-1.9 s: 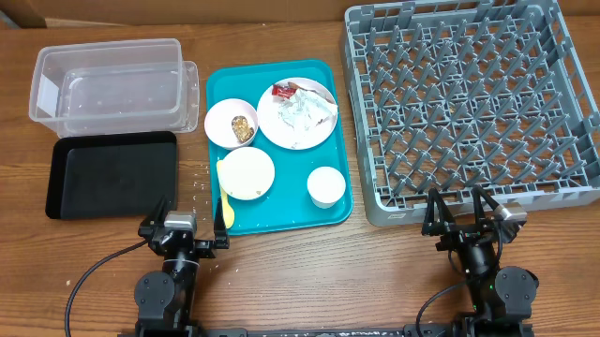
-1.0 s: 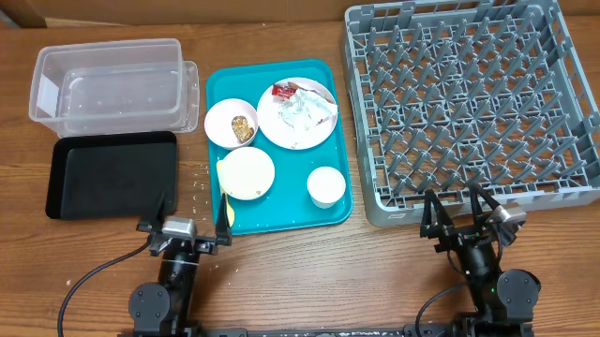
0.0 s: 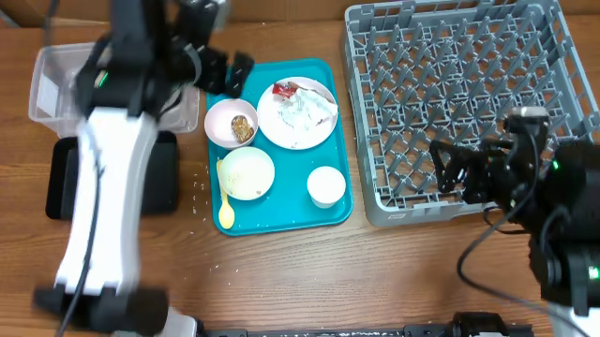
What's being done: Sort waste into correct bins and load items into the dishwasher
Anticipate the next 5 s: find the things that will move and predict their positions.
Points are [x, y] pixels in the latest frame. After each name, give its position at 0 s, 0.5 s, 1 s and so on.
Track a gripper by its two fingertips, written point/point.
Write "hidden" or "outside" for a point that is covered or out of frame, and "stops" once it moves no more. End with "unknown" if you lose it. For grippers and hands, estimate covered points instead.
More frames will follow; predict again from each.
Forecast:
crumpled white napkin: [306, 110] [305, 114] [305, 114] [296, 116] [289, 118] [174, 49] [157, 76] [147, 92] stops
robot's left gripper: [204, 44]/[253, 63] [281, 76]/[316, 90] [278, 108]/[311, 112] [288, 112]/[296, 113] [287, 105]/[288, 105] [158, 50]/[158, 50] [103, 68]/[145, 51] [219, 30]/[262, 36] [284, 78]/[317, 95] [289, 98]/[306, 108] [295, 107]/[295, 107]
robot's right gripper: [431, 145]/[480, 140] [420, 153]/[464, 155] [419, 154]/[464, 156] [420, 154]/[464, 156] [419, 157]/[463, 160] [419, 159]/[463, 162] stops

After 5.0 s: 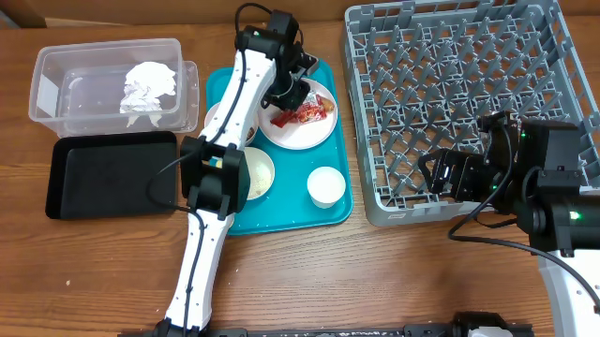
red snack wrapper: [300, 110] [196, 75] [136, 82] [140, 87] [140, 87] [140, 87] [140, 87] [140, 87] [140, 87] [140, 87] hidden
pink bowl: [231, 124] [231, 124] [231, 124] [231, 124] [231, 124] [231, 124] [231, 124] [231, 124] [230, 114] [217, 98] [163, 114]
brown food chunk: [242, 128] [242, 128] [242, 128] [242, 128] [242, 128] [242, 128] [242, 128] [242, 128] [238, 119] [208, 105] [157, 124]
robot's left gripper: [295, 107]/[295, 107] [180, 14]/[180, 14] [112, 75]/[154, 62] [147, 56]/[189, 47] [223, 93]/[263, 96] [246, 115]/[264, 116] [254, 125]/[259, 125] [257, 125]/[257, 125] [252, 114]/[253, 114] [239, 94]/[239, 94] [191, 97]/[192, 97]

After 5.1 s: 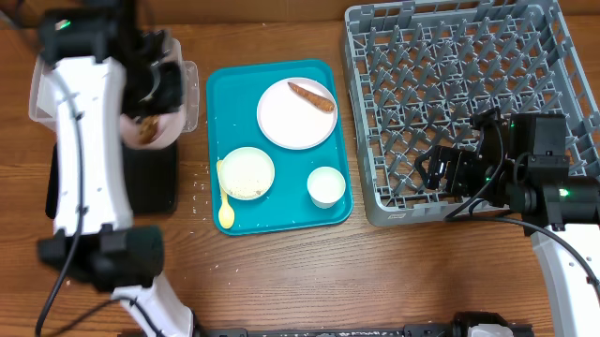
pink bowl: [152, 117] [126, 152] [88, 156] [104, 145] [141, 96] [227, 107] hidden hidden hidden hidden hidden
brown food chunk: [147, 128] hidden hidden [97, 180] stops
robot's left gripper: [176, 110]/[176, 110] [124, 141]/[124, 141] [76, 153]/[76, 153] [86, 152]/[85, 152] [163, 85]/[163, 85] [256, 116]/[256, 116] [295, 102]/[295, 102] [291, 113]/[291, 113] [242, 103]/[242, 103] [238, 111]/[269, 118] [231, 121]/[264, 130]

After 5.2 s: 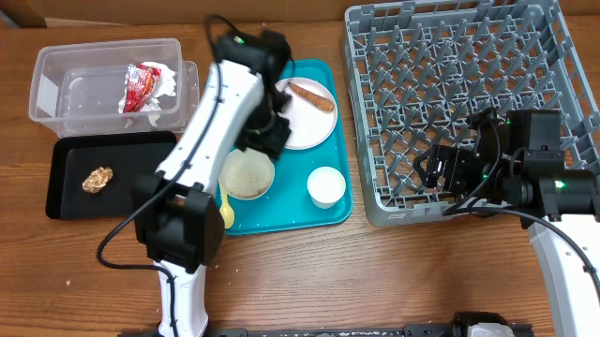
white bowl: [247, 173] [247, 165] [247, 156] [225, 154] [190, 156] [155, 158] [139, 154] [127, 148] [183, 140] [232, 155] [248, 166]
white rice: [246, 176] [245, 168] [245, 160] [222, 162] [184, 170] [145, 179] [140, 184] [143, 188] stops
robot's left gripper: [248, 152]/[276, 161] [273, 174]/[280, 176] [271, 176]/[271, 177] [236, 131]/[237, 131] [157, 133]/[157, 133] [151, 153]/[151, 153] [130, 145]/[130, 145] [120, 143]/[120, 143] [186, 139]/[186, 139] [260, 170]/[260, 170] [269, 182]/[270, 183]

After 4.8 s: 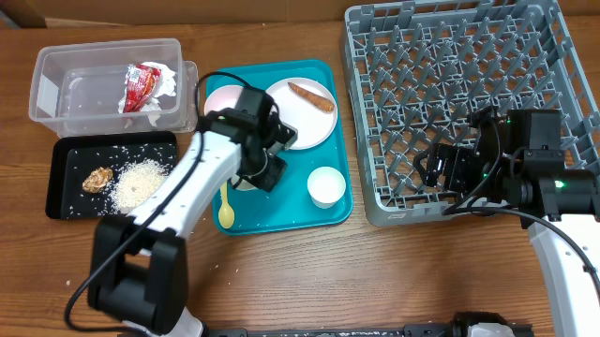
white bowl: [247, 166] [250, 166] [250, 167] [250, 167] [250, 167] [250, 167] hidden hidden hidden [403, 19] [397, 22]
small white cup: [325, 186] [325, 186] [325, 186] [325, 186] [329, 190] [335, 197] stops
robot's left gripper: [269, 178]/[270, 178] [259, 171]/[284, 185] [250, 104]/[289, 116] [156, 88]/[201, 81] [151, 91]/[196, 83] [154, 96]/[200, 87] stops
robot's right gripper: [415, 162]/[458, 168] [412, 157]/[453, 162] [392, 144]/[432, 147] [279, 156]/[313, 153] [262, 157]/[290, 156] [275, 166]/[280, 166] [275, 140]/[275, 140] [388, 46]/[388, 46] outside [414, 13]/[414, 13] [407, 25]/[407, 25]

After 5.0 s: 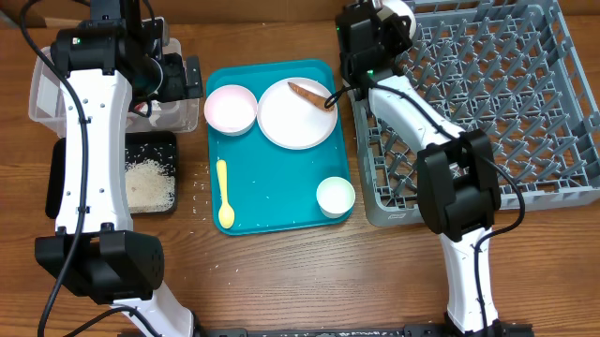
white bowl: [397, 22] [387, 38] [381, 46] [378, 50] [374, 55] stops
robot's right gripper: [407, 25]/[407, 25] [381, 40]/[398, 27] [334, 53]/[355, 39] [258, 91]/[283, 79] [244, 116]/[257, 119] [240, 130]/[253, 133] [243, 129]/[251, 131] [240, 122]/[251, 125] [243, 113]/[254, 116] [252, 122]/[252, 122] [269, 114]/[269, 114]

